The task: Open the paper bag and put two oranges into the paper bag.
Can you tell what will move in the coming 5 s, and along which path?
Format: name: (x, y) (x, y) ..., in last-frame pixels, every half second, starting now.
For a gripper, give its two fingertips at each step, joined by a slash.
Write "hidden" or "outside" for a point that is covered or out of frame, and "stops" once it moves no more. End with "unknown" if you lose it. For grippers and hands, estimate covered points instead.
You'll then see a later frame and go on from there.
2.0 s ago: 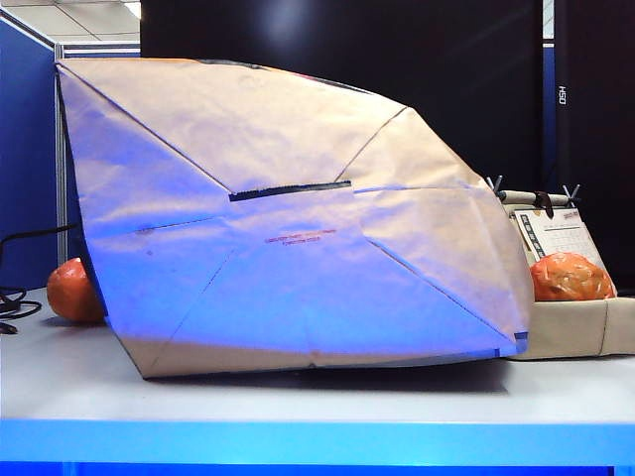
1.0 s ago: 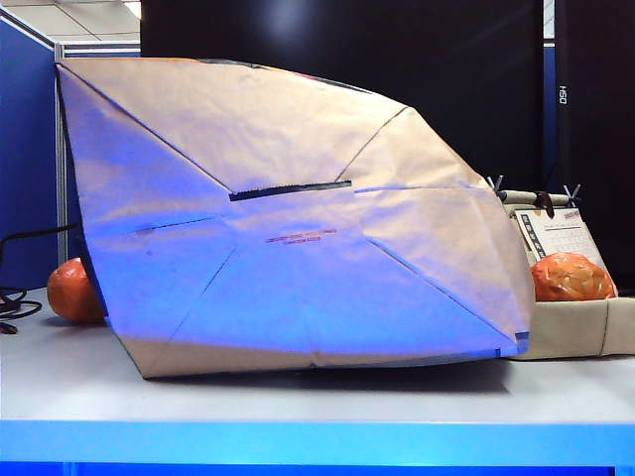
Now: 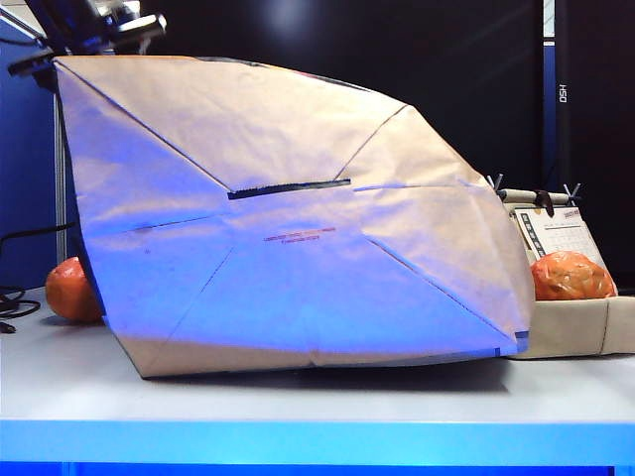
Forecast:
printed brown paper bag: (286, 220) (286, 220) (285, 220) (278, 220) (269, 209) (238, 196) (259, 165) (285, 143) (297, 94) (285, 64) (247, 136)
reddish wrapped orange: (84, 290) (84, 290) (84, 289) (79, 289) (68, 290) (79, 289) stops
left gripper: (87, 150)/(189, 118) (103, 191)/(209, 156) (131, 197)/(200, 173) (166, 191)/(178, 186) (172, 145)/(184, 141) (203, 114)/(214, 110) (217, 55)/(227, 52) (222, 22)/(232, 18) outside outside (159, 15)/(171, 10)

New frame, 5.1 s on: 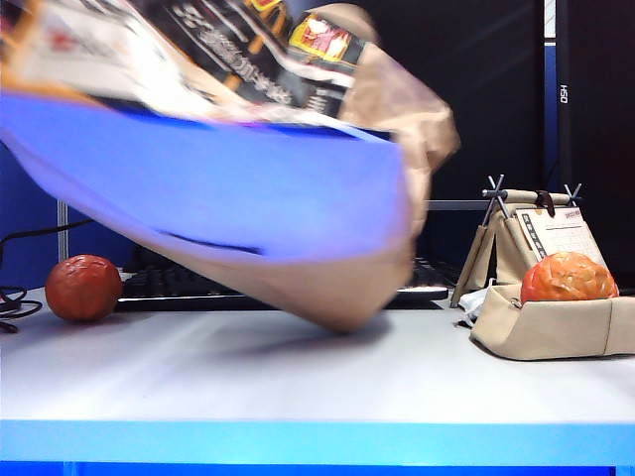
printed brown paper bag: (240, 151) (255, 151) (272, 181) (301, 199) (308, 188) (296, 187) (288, 185) stops
left gripper: (159, 15)/(171, 10) (189, 57)/(200, 52) (208, 116)/(217, 110) (244, 105)/(260, 97) (142, 109)/(213, 106) (106, 110)/(135, 104) outside outside outside (0, 213)/(40, 205) (11, 254)/(80, 247)

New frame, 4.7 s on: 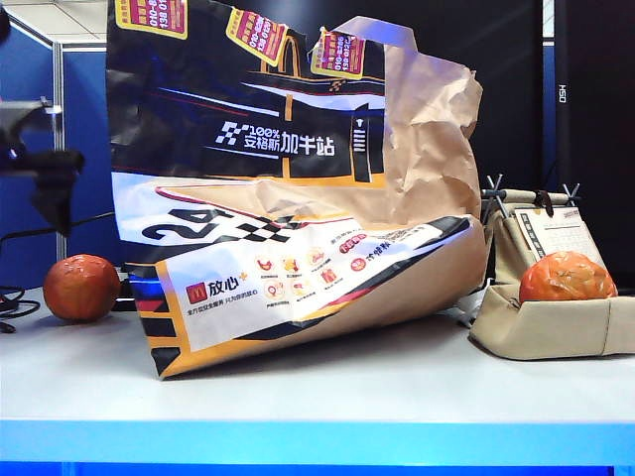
reddish wrapped orange: (83, 288) (83, 288) (81, 287) (77, 286) (70, 232) (42, 66) (39, 26) (33, 4) (38, 2) (45, 1) hidden
left gripper: (0, 247)/(66, 237) (21, 261)/(91, 255) (36, 283)/(102, 277) (49, 310)/(106, 301) (41, 257)/(100, 252) (7, 88)/(75, 88) (11, 58)/(72, 40) (9, 17)/(63, 3) (15, 10)/(68, 0) (22, 8)/(76, 0) outside
right gripper: outside outside outside outside outside outside outside (313, 2)/(347, 12) (329, 2)/(356, 12) (346, 2)/(365, 12) outside

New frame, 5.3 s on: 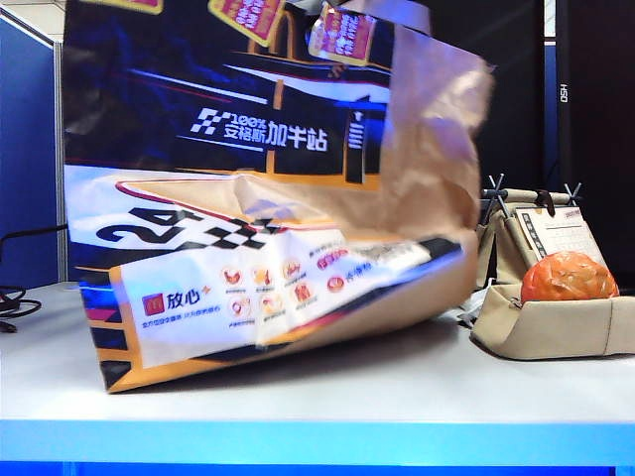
printed brown paper bag: (268, 178) (264, 158) (290, 129) (275, 115) (235, 114) (251, 118) (267, 117) (284, 114) (276, 115) (281, 108) (280, 103)

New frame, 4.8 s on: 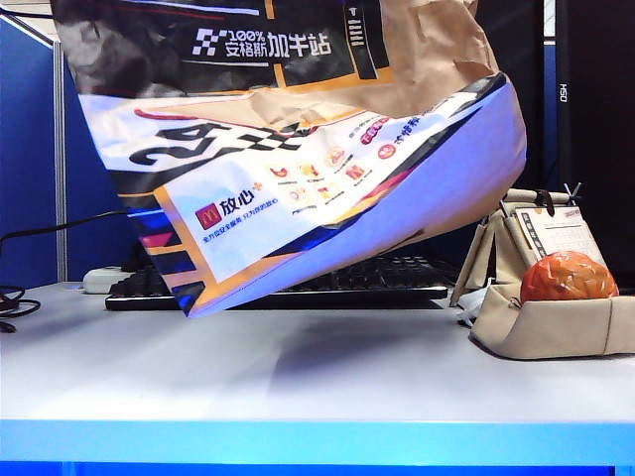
printed brown paper bag: (284, 102) (275, 104) (279, 109) (244, 111) (275, 144) (289, 156) (293, 155) (296, 154) (313, 165) (328, 176) (330, 178)

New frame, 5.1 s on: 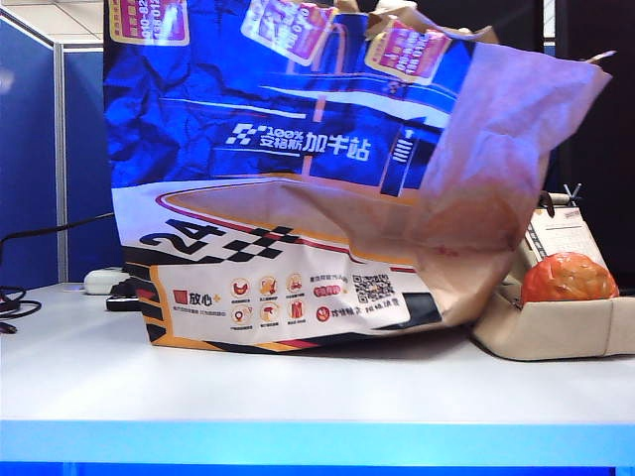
printed brown paper bag: (330, 178) (323, 179) (337, 178) (331, 178) (330, 178) (330, 178) (327, 178) (328, 178) (327, 178) (326, 178) (316, 176)
orange in wrinkled plastic wrap: (569, 290) (561, 290) (576, 291) (569, 290) (569, 290) (569, 290) (560, 291) (544, 281) (551, 283) (555, 290) (541, 254)
beige fabric tray with calendar: (553, 282) (545, 282) (561, 283) (553, 282) (553, 282) (553, 282) (548, 281) (545, 280) (545, 279) (543, 280) (538, 280)
right gripper: outside outside outside outside (597, 230)/(633, 243) (573, 242)/(622, 267) (549, 278)/(606, 302) (499, 278)/(581, 309) (502, 270)/(587, 300) (504, 285)/(592, 311) (495, 246)/(578, 266)

